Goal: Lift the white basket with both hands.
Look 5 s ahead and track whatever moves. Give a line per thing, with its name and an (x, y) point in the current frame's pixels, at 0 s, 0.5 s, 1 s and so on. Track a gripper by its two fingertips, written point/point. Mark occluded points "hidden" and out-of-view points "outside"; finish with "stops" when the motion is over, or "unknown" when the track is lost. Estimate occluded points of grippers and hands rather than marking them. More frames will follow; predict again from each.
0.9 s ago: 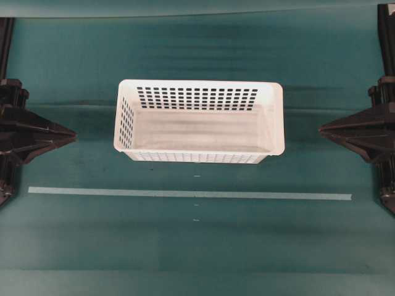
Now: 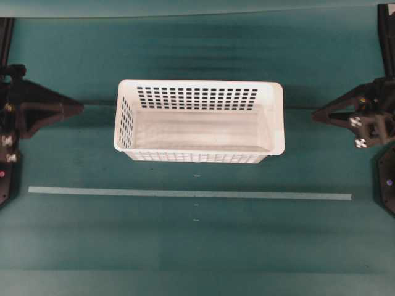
robot's left gripper: (81, 107)/(81, 107) (97, 102)/(97, 102) (105, 110)/(105, 110) (101, 110)/(101, 110) (93, 109)/(122, 109) (108, 110)/(144, 110) (121, 118)/(157, 119) (123, 120)/(158, 120) (139, 119)/(140, 119) (140, 118)/(141, 118) (141, 115)/(142, 115)
robot's right gripper: (314, 116)/(314, 116) (297, 98)/(297, 97) (292, 96)/(292, 96) (289, 101)/(292, 100) (267, 105)/(305, 104) (255, 108)/(294, 111) (244, 119)/(281, 122) (242, 121)/(278, 124) (256, 123)/(263, 124) (258, 124)/(265, 124) (261, 122)/(268, 122)

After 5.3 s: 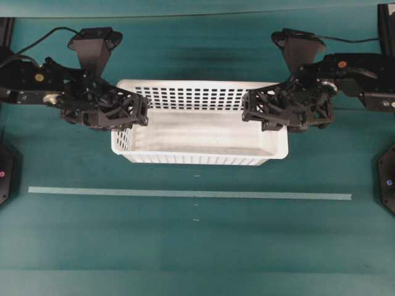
white plastic basket: (199, 123) (197, 147) (197, 166) (197, 174) (197, 177) (197, 181) stops
robot's left gripper: (141, 122)/(142, 122) (133, 145)/(134, 145) (136, 166)/(137, 166) (134, 175)/(134, 175) (133, 180)/(134, 180) (134, 181)/(135, 181) (135, 181)/(136, 182) (124, 182)/(146, 186) (121, 181)/(152, 186) (113, 176)/(145, 182) (90, 163)/(113, 168)
robot's right gripper: (260, 127)/(267, 128) (258, 152)/(265, 152) (261, 173)/(268, 173) (257, 181)/(264, 181) (257, 187)/(264, 186) (260, 188)/(267, 187) (262, 188)/(269, 188) (252, 191)/(270, 188) (250, 187)/(289, 180) (259, 176)/(299, 171) (257, 161)/(288, 148)

